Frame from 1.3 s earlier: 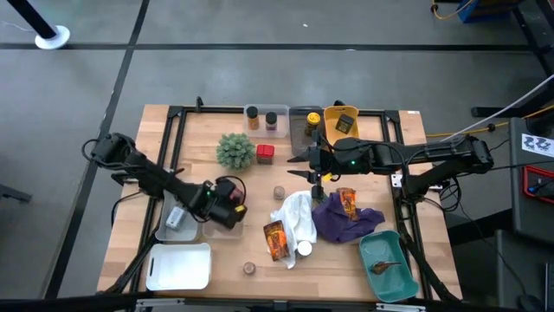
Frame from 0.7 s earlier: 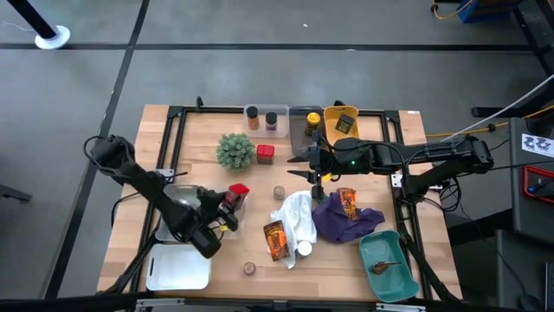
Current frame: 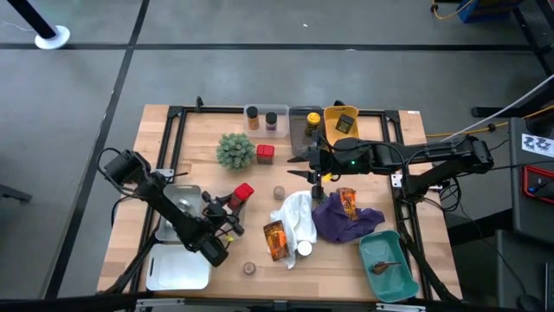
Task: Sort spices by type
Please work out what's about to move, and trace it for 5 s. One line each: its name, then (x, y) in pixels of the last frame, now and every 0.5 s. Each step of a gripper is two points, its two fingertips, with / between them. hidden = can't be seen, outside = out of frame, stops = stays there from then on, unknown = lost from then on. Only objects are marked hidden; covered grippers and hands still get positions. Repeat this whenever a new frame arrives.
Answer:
red-lidded spice tin: (241, 196) (242, 197) (242, 198) (243, 199) (244, 200) (245, 201) (245, 203) (244, 207) stops
robot's left gripper: (240, 193)/(246, 199) (241, 192)/(248, 198) (242, 193)/(249, 201) (241, 198)/(248, 206) (242, 201)/(247, 209) (242, 199)/(248, 208) (241, 204)/(247, 213) (240, 208)/(245, 217) (237, 210)/(241, 219) (236, 210)/(242, 221) (236, 194)/(242, 204)
robot's right gripper: (288, 171)/(288, 162) (288, 171)/(288, 162) (284, 178)/(284, 169) (276, 190)/(276, 182) (276, 190)/(275, 182) (276, 191)/(276, 183) (276, 191)/(276, 183) (276, 191)/(276, 183) (277, 191)/(277, 183) (278, 191)/(277, 183) (286, 186)/(286, 178)

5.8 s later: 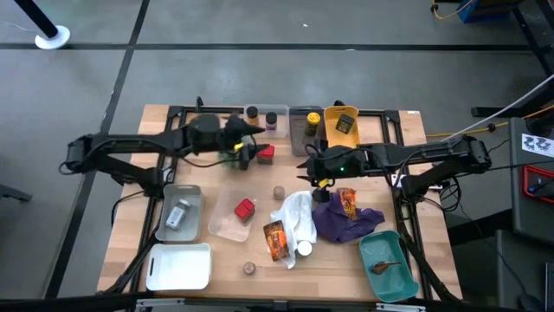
robot's left gripper: (266, 132)/(270, 146) (271, 134)/(272, 148) (267, 143)/(266, 156) (265, 145)/(264, 158) (264, 146)/(263, 159) (266, 149)/(266, 162) (265, 146)/(267, 158) (266, 149)/(267, 159) (268, 158)/(268, 158) (268, 159)/(268, 160) (269, 163)/(269, 163)
robot's right gripper: (298, 176)/(298, 168) (307, 174)/(307, 165) (313, 175)/(313, 167) (313, 175)/(313, 167) stops

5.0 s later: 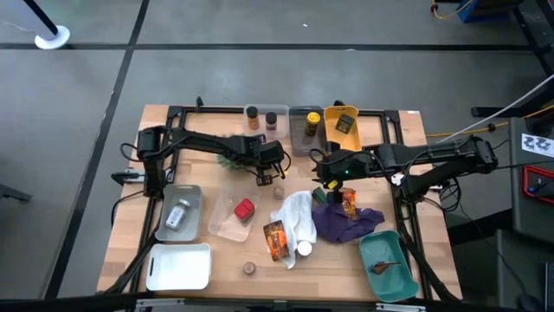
robot's left gripper: (269, 163)/(269, 163) (270, 162)/(270, 162) (270, 165)/(270, 165) (272, 173)/(272, 173) (273, 177)/(273, 177) (275, 173)/(274, 175) (276, 160)/(272, 173) (277, 158)/(272, 170) (279, 155)/(275, 168) (276, 159)/(272, 171) (275, 161)/(271, 173)

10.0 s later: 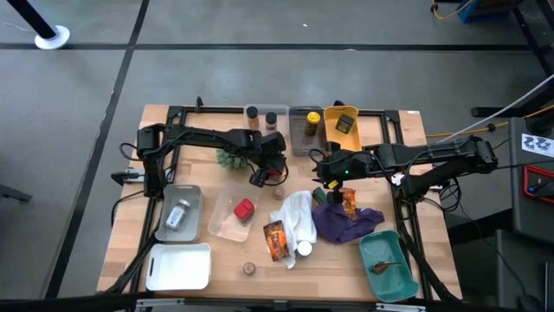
red-lidded spice tin: (274, 171) (274, 171) (257, 173) (236, 190) (230, 198) stops
robot's left gripper: (279, 163)/(273, 175) (277, 165)/(273, 175) (261, 164)/(260, 175) (231, 180)/(234, 192) (227, 187)/(232, 198) (229, 190)/(234, 202) (230, 191)/(234, 205) (237, 193)/(242, 207) (253, 235)/(252, 252) (246, 259)/(243, 277) (247, 259)/(244, 276)

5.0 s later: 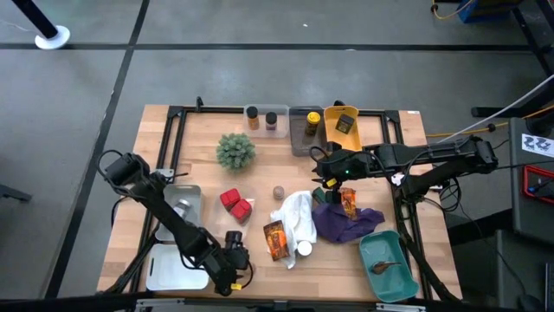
robot's left gripper: (247, 259)/(244, 276) (253, 260)/(249, 277) (254, 262)/(251, 275) (245, 264)/(244, 274) (200, 251)/(202, 261) (198, 250)/(202, 260) (198, 252)/(203, 263) (192, 255)/(196, 268) (212, 244)/(218, 255) (250, 233)/(254, 246) (284, 233)/(284, 250)

